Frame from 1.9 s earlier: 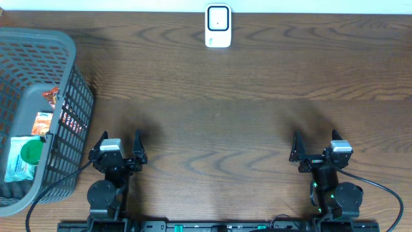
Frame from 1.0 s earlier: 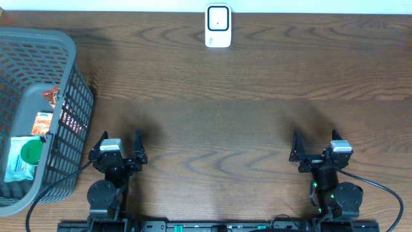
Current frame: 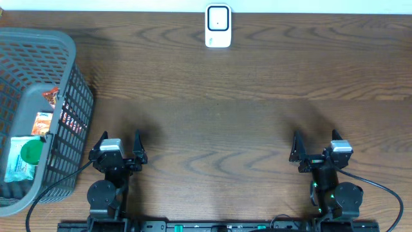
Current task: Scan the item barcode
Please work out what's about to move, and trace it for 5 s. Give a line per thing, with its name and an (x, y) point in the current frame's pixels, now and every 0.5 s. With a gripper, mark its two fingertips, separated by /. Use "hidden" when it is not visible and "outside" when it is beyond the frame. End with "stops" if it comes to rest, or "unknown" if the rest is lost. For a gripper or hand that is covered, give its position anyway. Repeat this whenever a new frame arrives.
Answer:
robot's left gripper: (107, 133)/(136, 132) (107, 133)/(136, 132) (107, 133)/(136, 132) (107, 133)/(136, 132) (107, 133)/(136, 132) (107, 133)/(136, 132) (115, 136)/(142, 134) (129, 128)/(155, 132) (138, 125)/(164, 132) (136, 111)/(163, 117) (39, 84)/(74, 66)

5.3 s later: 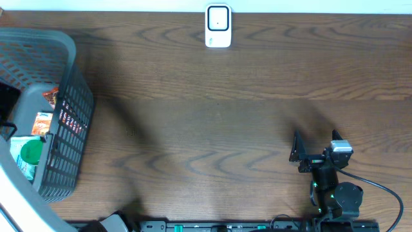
white jar with green lid: (33, 152) (33, 152) (33, 152) hidden hidden hidden hidden (225, 121) stops
robot's left gripper: outside/(5, 100) (13, 159)/(30, 129) (23, 168)/(40, 139) (39, 167)/(53, 145) (34, 161)/(46, 141) (28, 84)/(44, 63) (178, 95)/(200, 98) (218, 115)/(231, 130) (214, 114)/(229, 135) (207, 83)/(230, 113) outside/(35, 74)

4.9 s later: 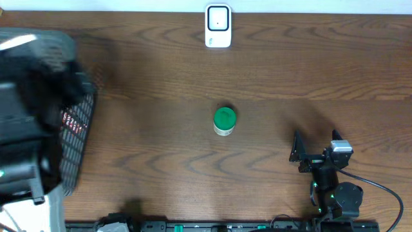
white jar with green lid: (225, 121) (225, 121) (225, 121) (225, 121) (225, 121) (225, 121) (225, 121) (225, 121) (225, 121) (227, 122) (234, 123)
small orange packet: hidden (42, 124) (42, 124) (42, 124) (41, 123) (32, 121) (24, 119) (17, 117) hidden (187, 109) (199, 119)
robot's left gripper: (27, 85)/(72, 67) outside/(12, 94) (25, 137)/(39, 109) (29, 137)/(38, 108) (28, 137)/(37, 107) (42, 136)/(52, 108) (47, 138)/(56, 120) (6, 111)/(16, 85) (122, 86)/(144, 74) (180, 110)/(201, 108) (180, 116)/(208, 113)

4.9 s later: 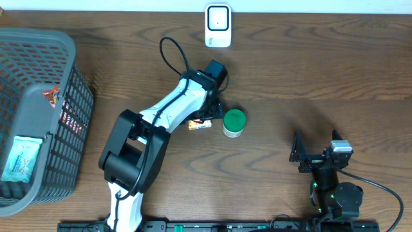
red candy bar: (63, 111) (63, 111) (63, 111) (63, 111) (63, 111) (53, 107) (28, 97) (112, 80) (271, 82) (279, 108) (286, 108)
robot's left gripper: (184, 118)/(212, 116) (68, 49)/(104, 30) (3, 117)/(28, 86) (40, 132)/(63, 109) (59, 131)/(83, 112) (74, 129)/(79, 126) (36, 112)/(38, 110) (138, 63)/(140, 63) (258, 107)/(260, 108) (273, 128)/(274, 127) (281, 128)/(281, 128)

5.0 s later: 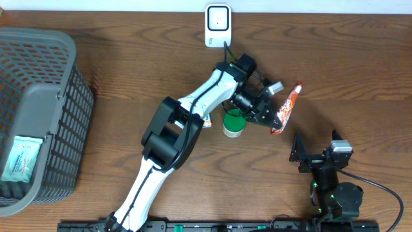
red candy bar: (286, 108) (294, 114) (295, 114) (281, 99) (272, 98) (268, 98) stops
light teal wipes pack: (22, 159) (22, 159) (22, 159) (22, 159) (22, 159) (22, 159) (22, 159) (22, 159) (22, 159) (19, 171) (17, 177)
robot's left gripper: (281, 128)/(281, 128) (285, 133)/(286, 133) (286, 135)/(287, 136) (269, 112)/(270, 112) (243, 107)/(259, 115) (74, 16)/(115, 11) outside (22, 149)/(42, 132) (23, 149)/(45, 134) (14, 168)/(37, 156) (32, 168)/(33, 168)

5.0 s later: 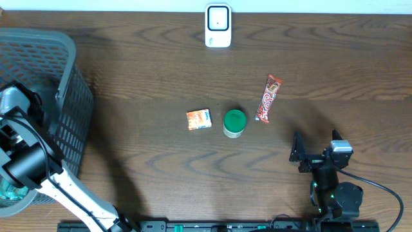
light teal wipes pack: (17, 177) (14, 161) hidden hidden hidden (238, 105) (250, 125) (257, 131) (258, 131) hidden hidden
robot's left gripper: (32, 168)/(33, 168) (29, 149)/(30, 148) (26, 99)/(27, 98) (110, 69)/(111, 68) (205, 91)/(206, 91) (232, 107)/(233, 107) (238, 131)/(238, 132) (240, 136)/(240, 137) (240, 136)/(240, 137) (234, 108)/(235, 109) (193, 54)/(194, 54)

